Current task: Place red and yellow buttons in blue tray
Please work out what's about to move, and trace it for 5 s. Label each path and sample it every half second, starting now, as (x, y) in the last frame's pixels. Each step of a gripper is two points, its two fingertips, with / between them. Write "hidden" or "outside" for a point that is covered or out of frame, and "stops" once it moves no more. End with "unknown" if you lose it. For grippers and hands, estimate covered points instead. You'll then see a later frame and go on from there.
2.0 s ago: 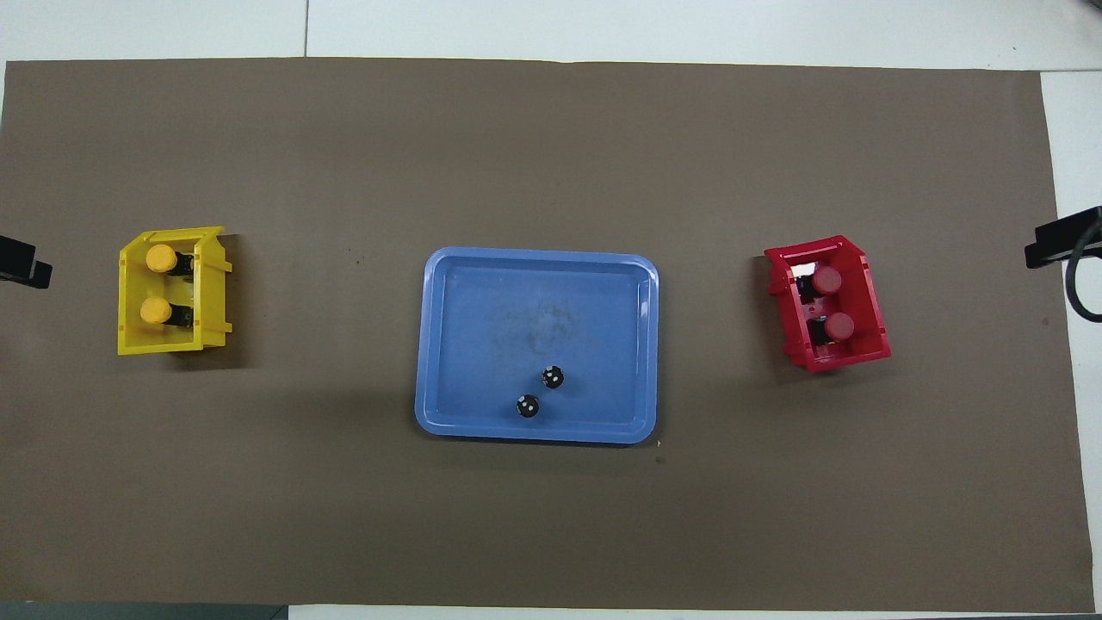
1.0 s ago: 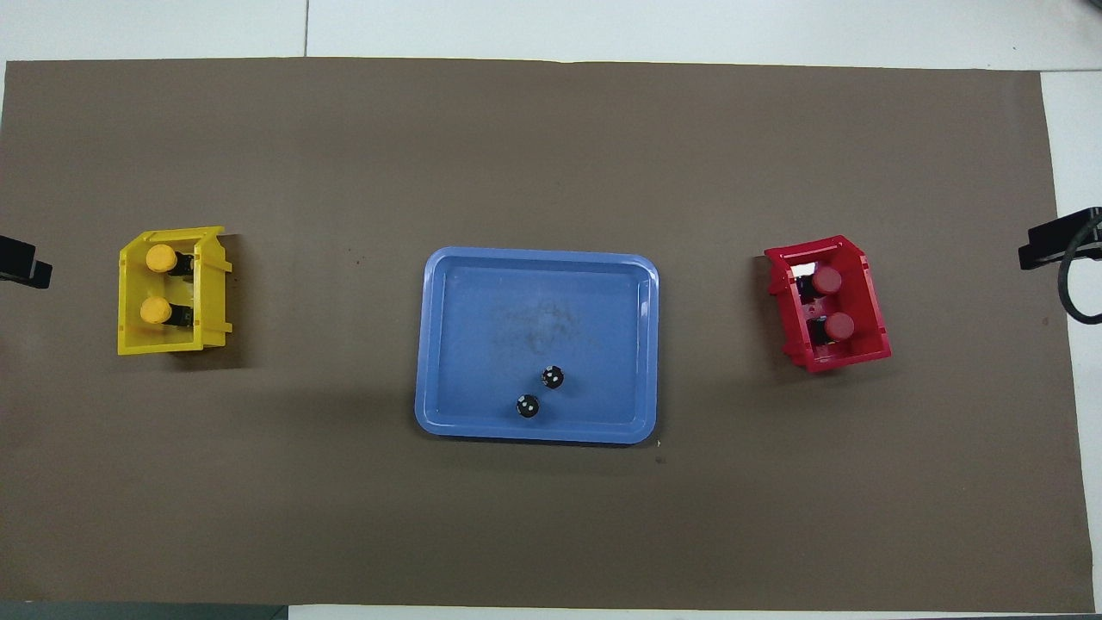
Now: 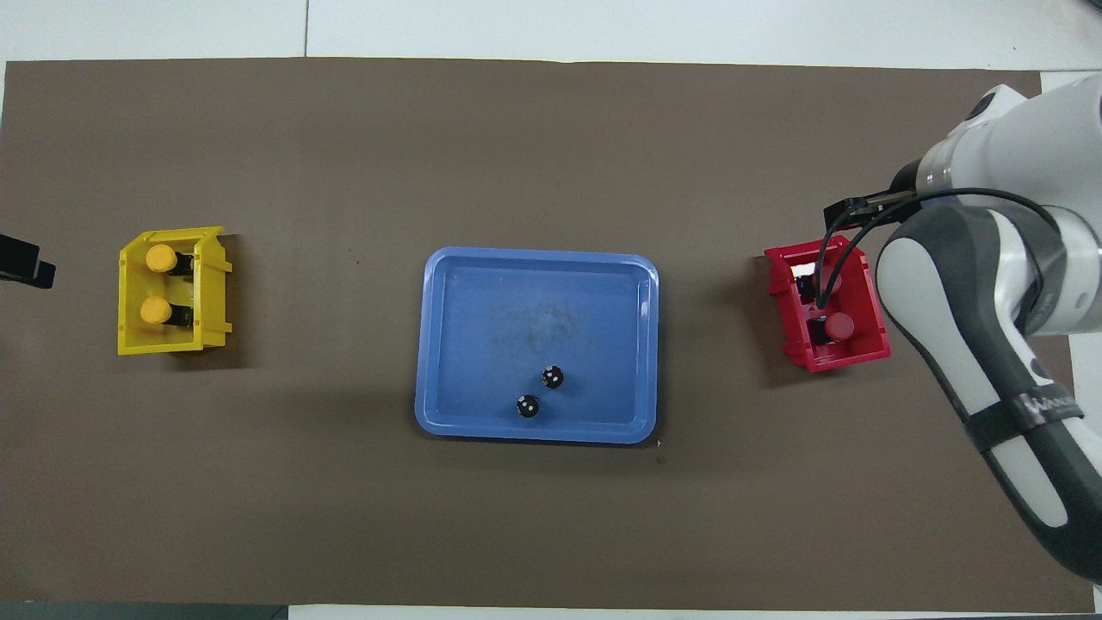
red button: (823, 281) (823, 281) (823, 281) (823, 281) hidden hidden hidden hidden hidden (556, 298) (556, 298)
yellow button: (167, 260) (167, 260) (167, 260) (167, 260) (167, 260) (167, 260) (167, 260) (167, 260) (167, 260) (166, 253) (201, 218)
robot's left gripper: (39, 275)/outside (37, 275)/outside (50, 273)/outside (53, 280)/outside (39, 285)/outside (58, 274)/outside (119, 250)/(65, 252) (159, 236)/(110, 239) (177, 254)/(130, 256) (168, 246)/(140, 249) (256, 206)/(223, 212)
robot's right gripper: (885, 216)/(831, 224) (853, 235)/(811, 241) (843, 255)/(803, 260) (840, 266)/(803, 271) (830, 275)/(805, 279) (853, 236)/(827, 242) (620, 264)/(591, 264) (568, 277)/(542, 276) (568, 293)/(540, 291) (661, 232)/(592, 232) (865, 255)/(800, 266)

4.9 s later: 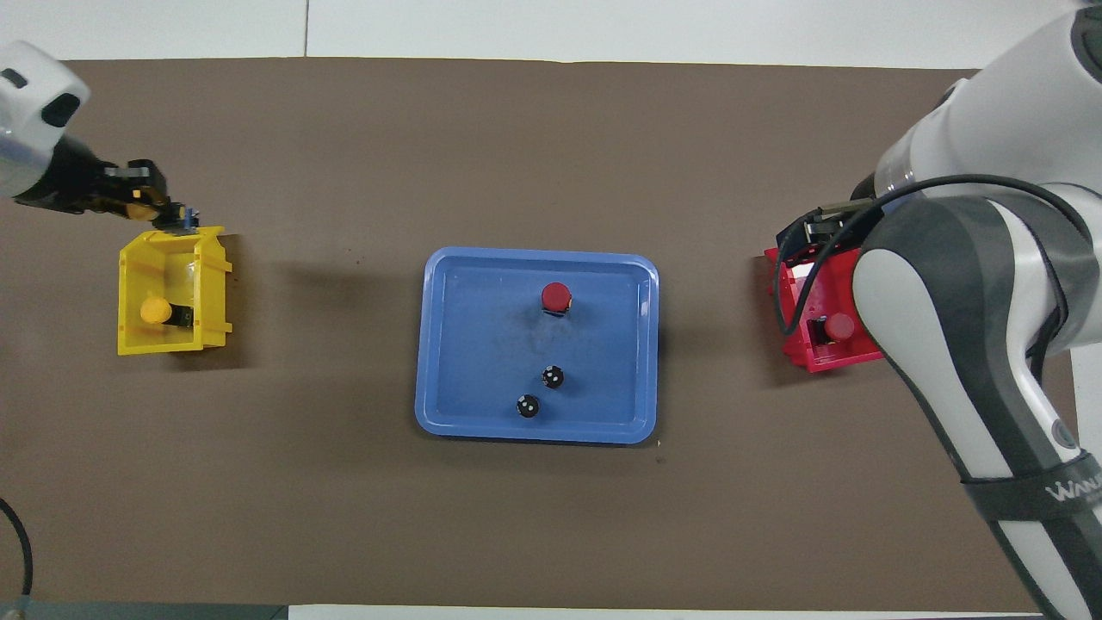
red button: (833, 327) (833, 327) (833, 327) (833, 327) hidden hidden hidden hidden (616, 294) stops
yellow button: (160, 210) (425, 264) hidden (503, 300) stops
yellow button: (164, 312) hidden (164, 312) (164, 312) (164, 312) (164, 312) (164, 312) (161, 309) (194, 286) (370, 283) (447, 301)
robot's left gripper: (197, 202)/(164, 206) (451, 258)/(422, 264) (504, 289)/(477, 294) (504, 286)/(447, 297) (232, 221)/(162, 230) (159, 270)/(103, 272) (175, 301)/(122, 301) (174, 306)/(143, 306) (129, 271)/(97, 273) (386, 268)/(356, 274) (464, 290)/(436, 295)
robot's right gripper: (865, 252)/(795, 262) (852, 286)/(802, 298) (856, 297)/(812, 310) (850, 314)/(811, 326) (846, 316)/(820, 325) (755, 257)/(723, 264) (633, 282)/(603, 284) (627, 287)/(599, 288) (682, 263)/(615, 263) (883, 255)/(797, 251) (1046, 264)/(956, 263)

